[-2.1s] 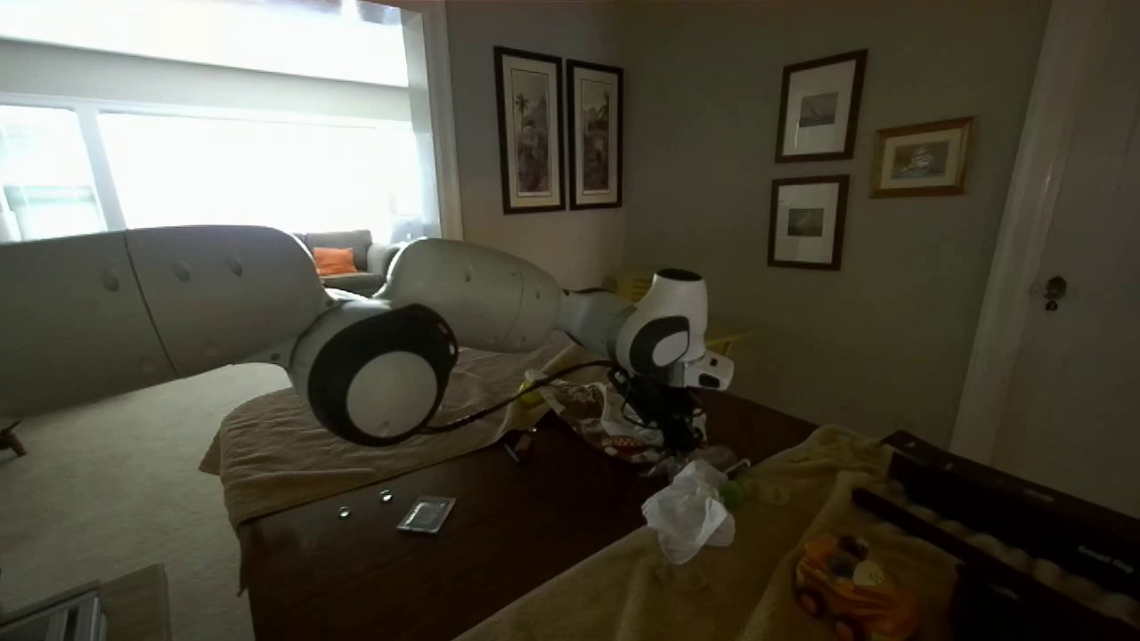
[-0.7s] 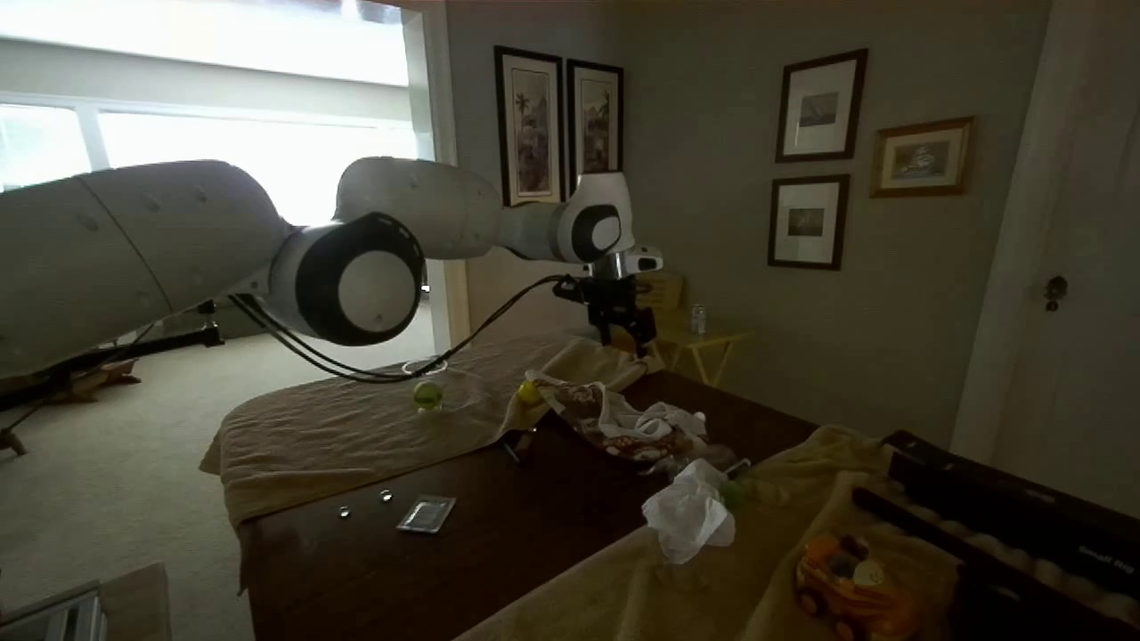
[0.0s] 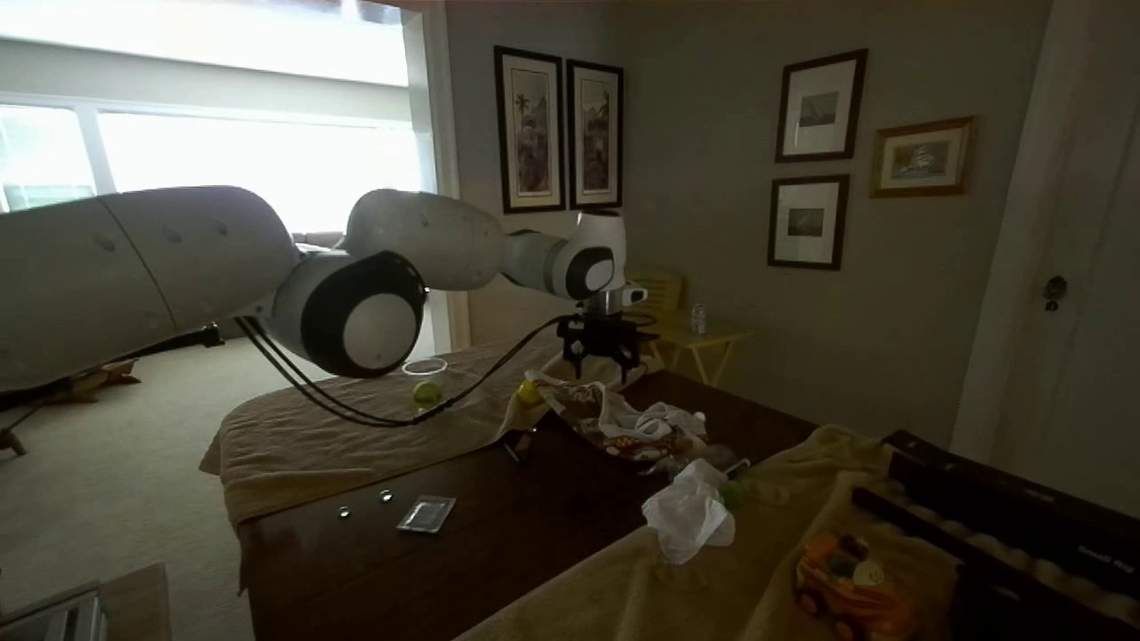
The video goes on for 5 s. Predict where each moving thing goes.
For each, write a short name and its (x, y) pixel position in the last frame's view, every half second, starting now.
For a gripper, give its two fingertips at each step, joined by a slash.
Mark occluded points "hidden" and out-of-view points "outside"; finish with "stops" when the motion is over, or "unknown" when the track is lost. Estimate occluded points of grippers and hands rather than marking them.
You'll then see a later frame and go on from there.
red and white patterned towel: (623, 426) (623, 426) (623, 426) (623, 426) (623, 426) (623, 426) (623, 425) (622, 423) (621, 420) (617, 413) (612, 398)
gripper: (623, 383)/(582, 378) (623, 384)/(581, 382) (618, 392)/(578, 397) (606, 395)/(571, 406) (620, 389)/(583, 400) (622, 402)/(583, 408) (621, 413)/(591, 415) (611, 416)/(602, 416) (610, 402)/(609, 402) (595, 371)/(594, 371) (579, 339)/(578, 339)

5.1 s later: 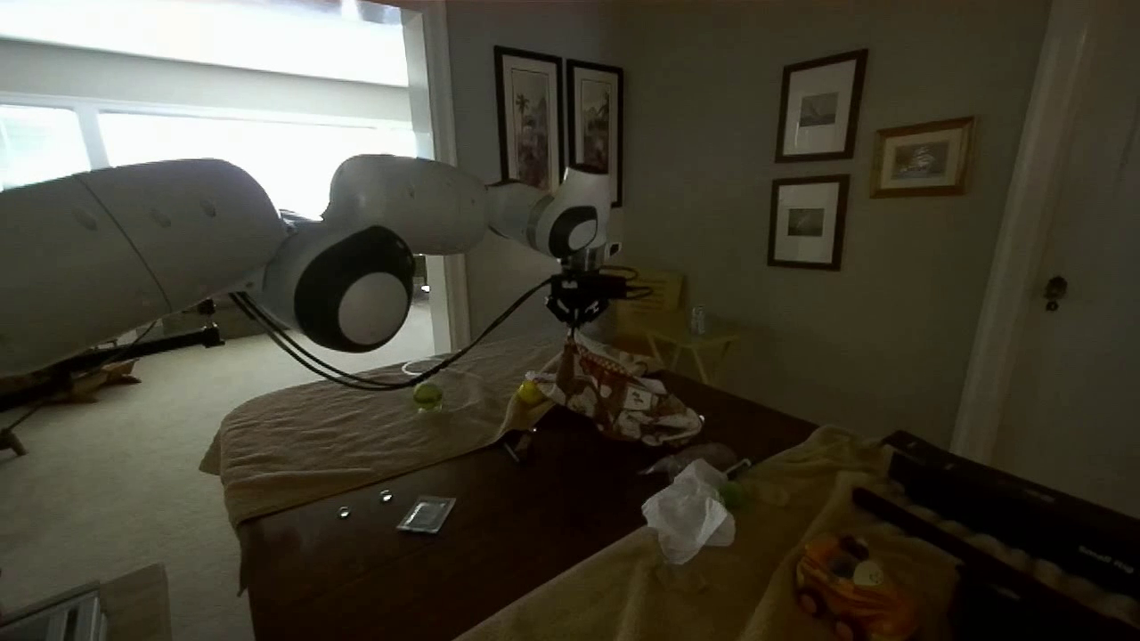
red and white patterned towel: (611, 395) (608, 395) (594, 398) (580, 401) (566, 404) (559, 402) (554, 401) (549, 405) (537, 410) (529, 413) (526, 413)
gripper: (576, 337)/(575, 337) (556, 342)/(555, 342) (558, 343)/(557, 343) (528, 346)/(527, 346) (482, 329)/(481, 329) (474, 326)/(472, 325) (472, 329)/(471, 329) (464, 349)/(463, 348) (433, 387)/(432, 387) (415, 416)/(414, 416) (417, 418)/(413, 417)

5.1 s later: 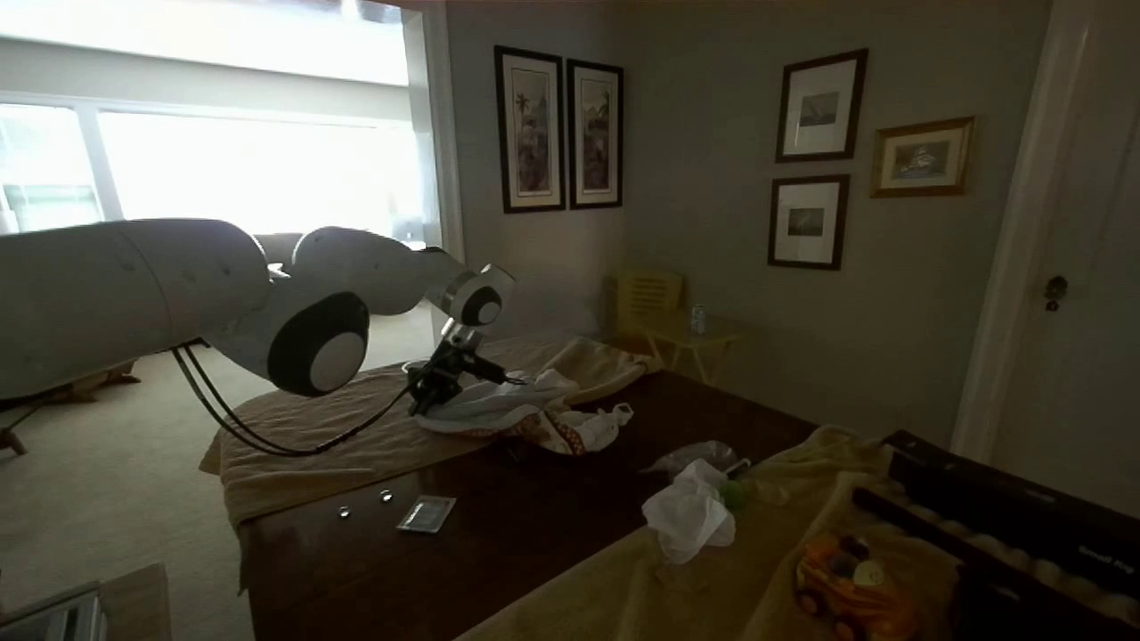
gripper: (419, 419)/(413, 417) (439, 417)/(413, 411) (482, 385)/(444, 379) (505, 364)/(465, 359) (525, 371)/(488, 366) (518, 372)/(481, 367) (530, 388)/(496, 381) (546, 402)/(519, 394) (544, 425)/(523, 417) (551, 417)/(542, 415) (537, 402)/(536, 402)

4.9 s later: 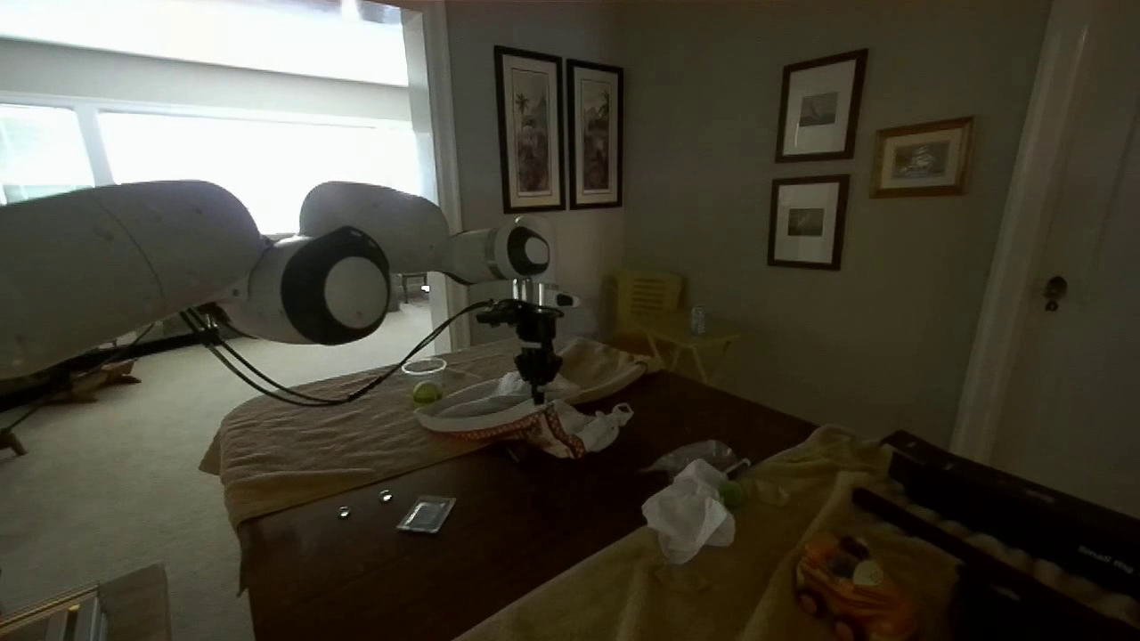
red and white patterned towel: (525, 417) (520, 413) (511, 410) (509, 410) (506, 410) (504, 411) (505, 412) (506, 415) (506, 419) stops
gripper: (542, 405)/(541, 404) (511, 378)/(510, 378) (504, 368)/(504, 368) (497, 366)/(496, 366) (482, 364)/(481, 364) (478, 365)/(478, 365) (480, 367)/(480, 367) (517, 381)/(517, 381) (498, 399)/(498, 399) (441, 417)/(441, 417) (435, 440)/(436, 440)

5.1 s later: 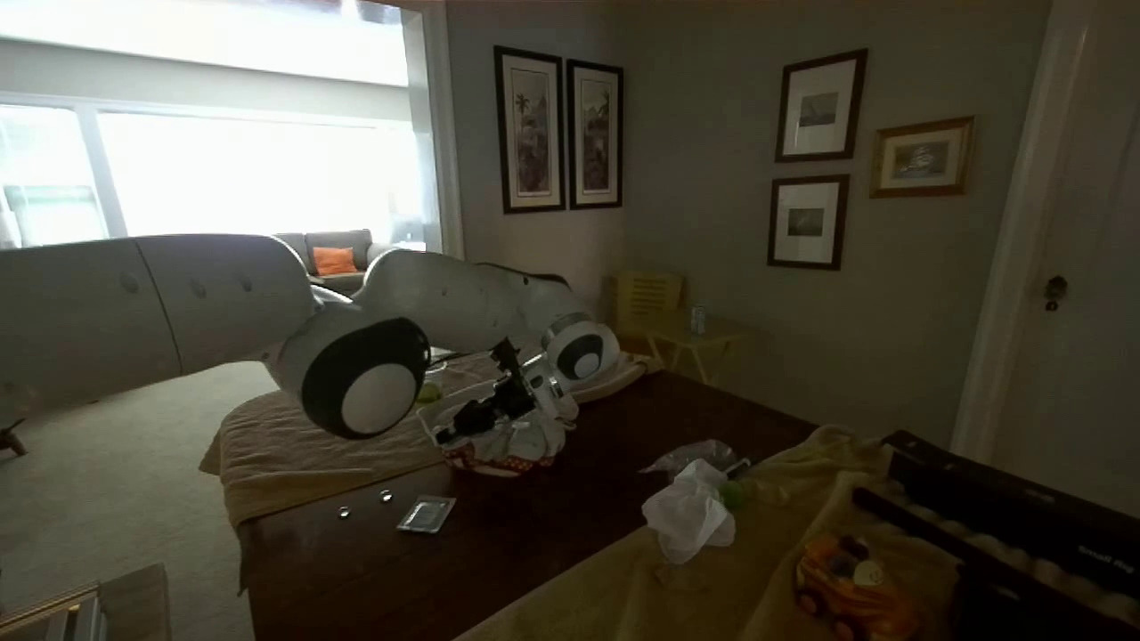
gripper: (438, 444)/(439, 444) (473, 464)/(474, 464) (501, 451)/(501, 451) (514, 406)/(515, 406) (499, 375)/(499, 375) (486, 379)/(486, 379) (476, 412)/(476, 412) (485, 463)/(485, 464) (497, 491)/(497, 491) (517, 466)/(518, 464) (541, 385)/(541, 383)

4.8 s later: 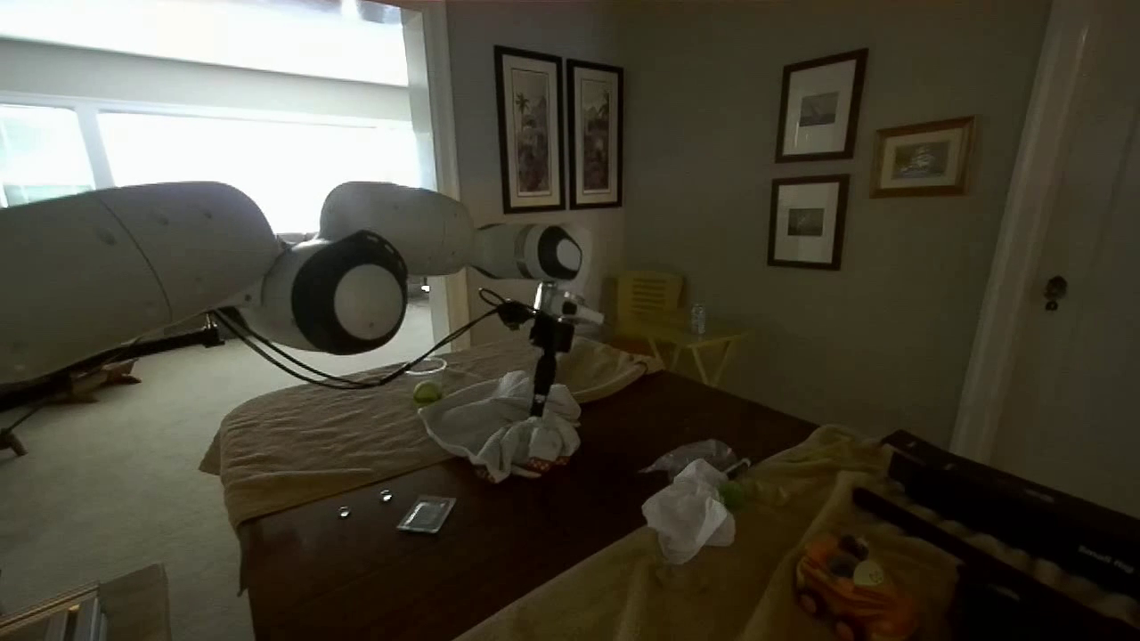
gripper: (537, 419)/(538, 417) (541, 363)/(535, 360) (534, 372)/(514, 368) (536, 402)/(513, 396) (545, 415)/(517, 406) (577, 407)/(548, 403) (589, 418)/(560, 414) (576, 411)/(546, 407) (556, 424)/(538, 422) (551, 428)/(549, 428) (589, 411)/(588, 411)

